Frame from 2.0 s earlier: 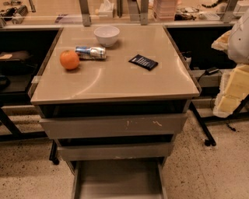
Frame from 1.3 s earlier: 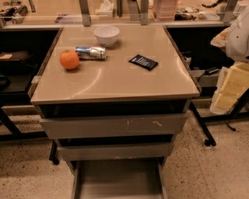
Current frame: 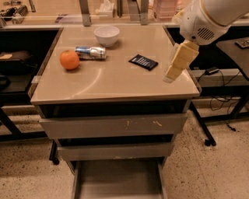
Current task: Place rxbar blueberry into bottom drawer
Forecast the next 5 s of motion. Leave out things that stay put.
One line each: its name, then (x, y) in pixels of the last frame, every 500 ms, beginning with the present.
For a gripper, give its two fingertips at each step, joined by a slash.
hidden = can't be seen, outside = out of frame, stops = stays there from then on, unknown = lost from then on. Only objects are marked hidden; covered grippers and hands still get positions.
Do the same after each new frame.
robot gripper with yellow fingers: (167, 80)/(173, 20) (155, 81)/(168, 29) (147, 80)/(163, 36) (142, 79)/(159, 43) (139, 78)/(156, 47) (139, 76)/(156, 48) (139, 76)/(156, 49) (139, 73)/(154, 48) (139, 75)/(154, 50) (139, 72)/(150, 55) (139, 70)/(146, 60)

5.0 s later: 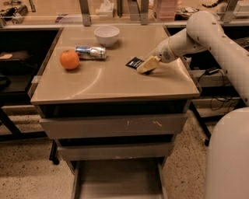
dark blue rxbar snack bar: (140, 65) (140, 66) (140, 66) (143, 61) (152, 65) (164, 80) (174, 105) (177, 127) (176, 136) (169, 148) (151, 164)
robot gripper with yellow fingers: (139, 70)/(146, 60) (139, 70)/(145, 61) (139, 70)/(145, 61) (143, 65)/(148, 56) (153, 70)/(157, 59) (164, 86)/(169, 73) (173, 112)/(179, 99) (176, 134)/(182, 119) (174, 145)/(180, 129) (167, 157)/(173, 141) (150, 173)/(154, 157)

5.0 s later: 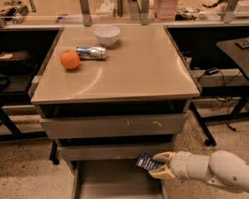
dark blue rxbar snack bar: (151, 164) (148, 168) (144, 171) (140, 174) (136, 177) (137, 178) (135, 179) (135, 182) (134, 185) stops
robot gripper with yellow fingers: (150, 173)/(154, 157) (147, 175)/(150, 160) (144, 178)/(146, 163) (139, 180)/(142, 167) (135, 183)/(137, 170) (136, 184)/(138, 171) (135, 185)/(137, 173) (134, 188)/(136, 175) (134, 190)/(136, 178) stops

